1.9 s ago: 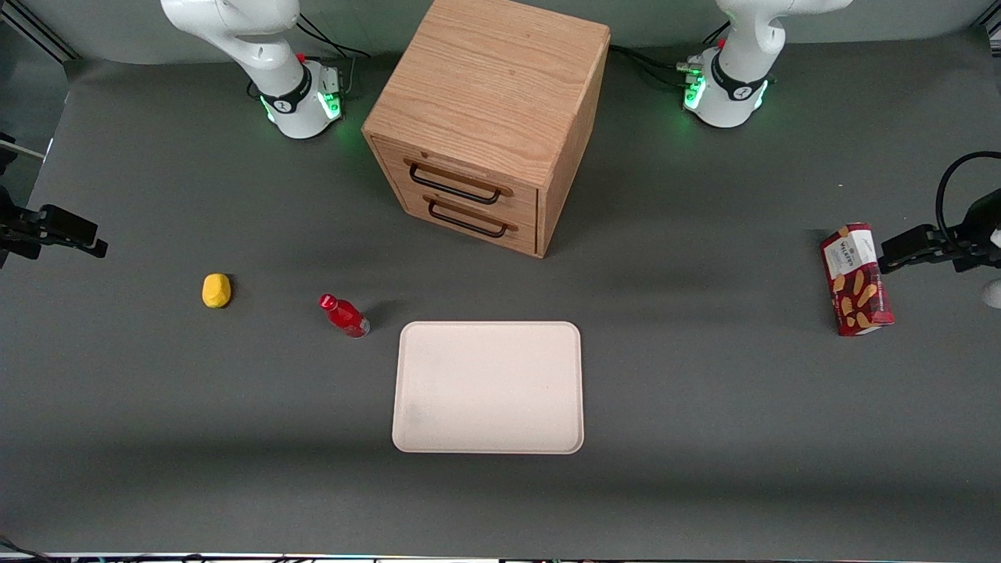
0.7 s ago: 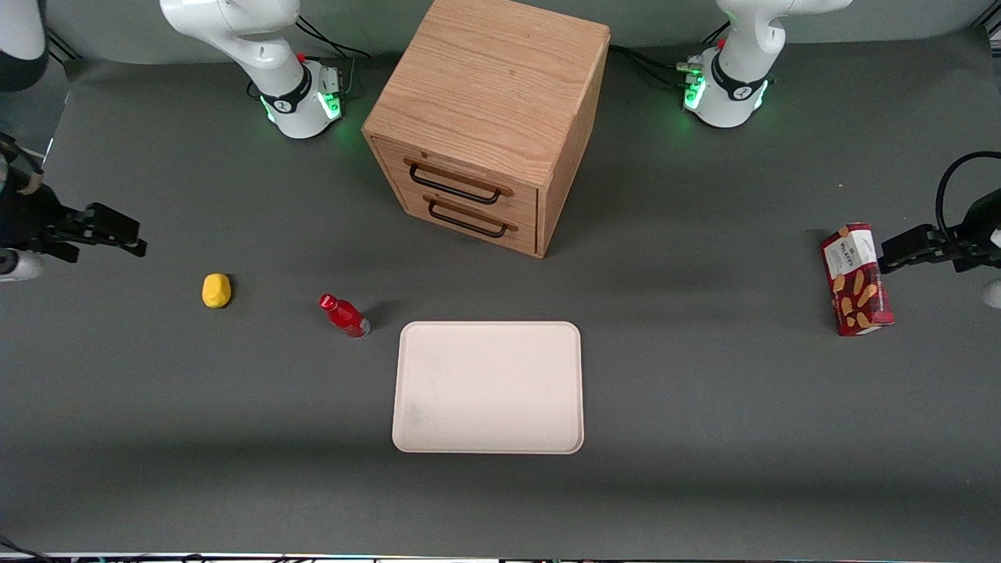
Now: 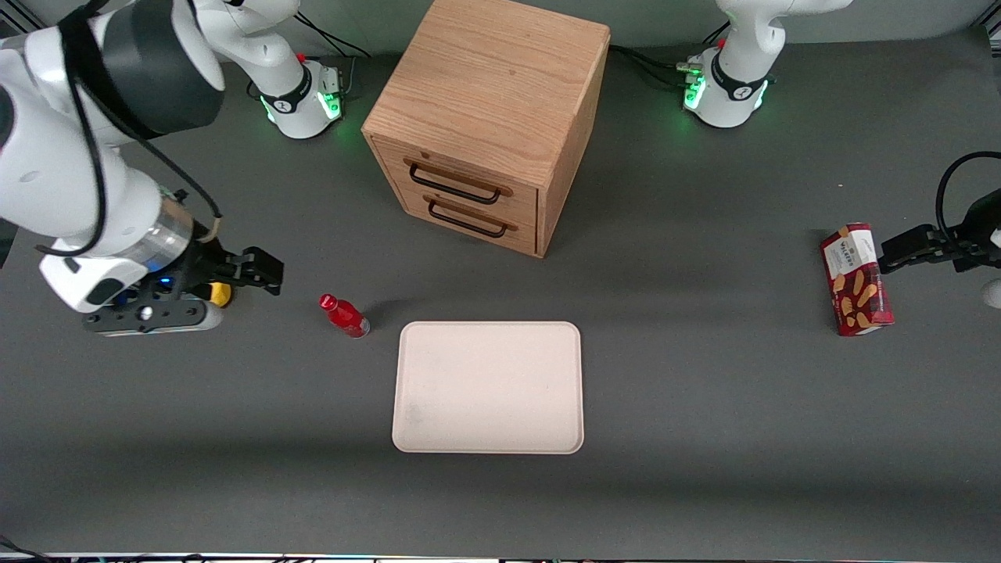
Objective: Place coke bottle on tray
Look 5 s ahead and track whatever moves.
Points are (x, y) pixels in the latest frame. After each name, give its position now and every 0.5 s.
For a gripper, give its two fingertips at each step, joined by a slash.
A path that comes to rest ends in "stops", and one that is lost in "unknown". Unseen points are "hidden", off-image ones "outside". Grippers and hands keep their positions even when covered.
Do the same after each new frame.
red coke bottle: (344, 316) (344, 316) (344, 316) (344, 316) (344, 316) (344, 316) (344, 316) (343, 314) (327, 305) (305, 292) (290, 282)
gripper: (215, 293)/(278, 288) (219, 273)/(281, 269) (244, 272)/(301, 267) (274, 293)/(324, 289) (290, 300)/(338, 296) (300, 310)/(346, 307) (312, 306)/(334, 305) (314, 303)/(329, 302) (298, 295)/(315, 294) (264, 276)/(283, 275) (254, 269)/(274, 268)

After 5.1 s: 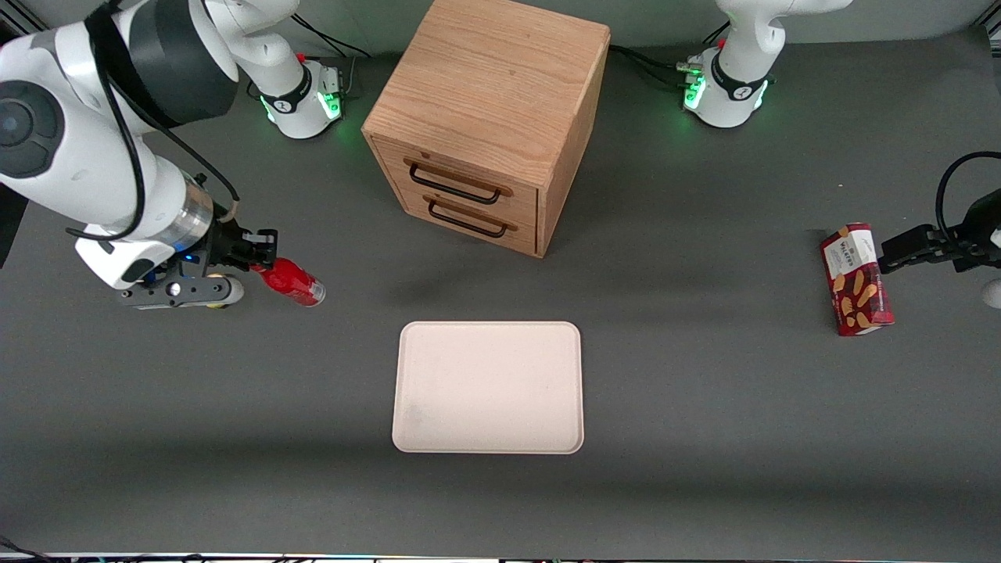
red coke bottle: (288, 280) (308, 294) (380, 324) (412, 340) (414, 366) (413, 385) stops
gripper: (249, 264)/(269, 263) (266, 276)/(286, 275) (355, 311)/(373, 314) (372, 320)/(390, 324) (391, 355)/(407, 358) (393, 373)/(409, 376) (389, 374)/(410, 378) (366, 362)/(415, 372) (309, 289)/(366, 303) (228, 237)/(293, 245) (116, 244)/(181, 243)

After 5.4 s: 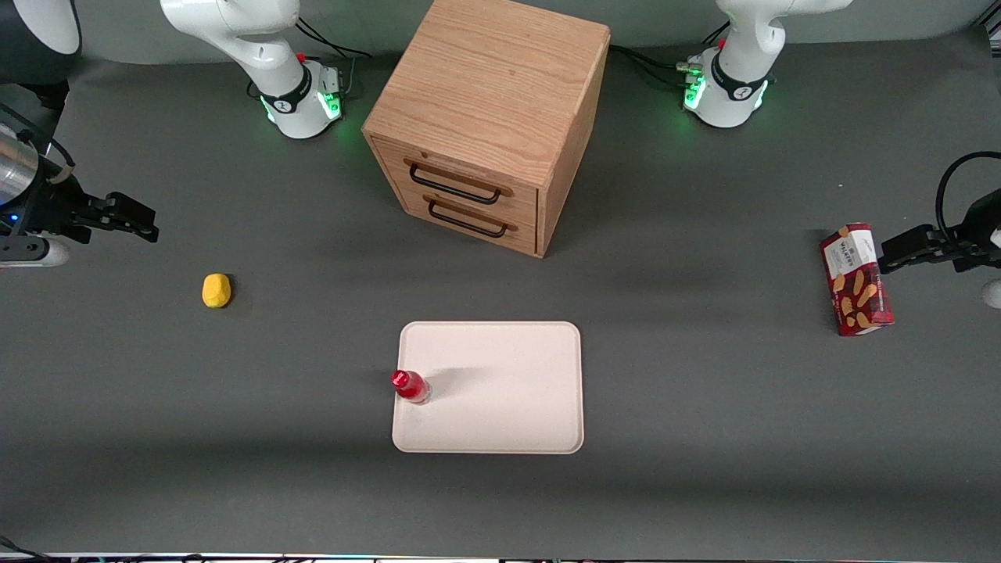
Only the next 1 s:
gripper: (92, 239)/(154, 237) (64, 250)/(126, 247) (60, 251)/(122, 247)

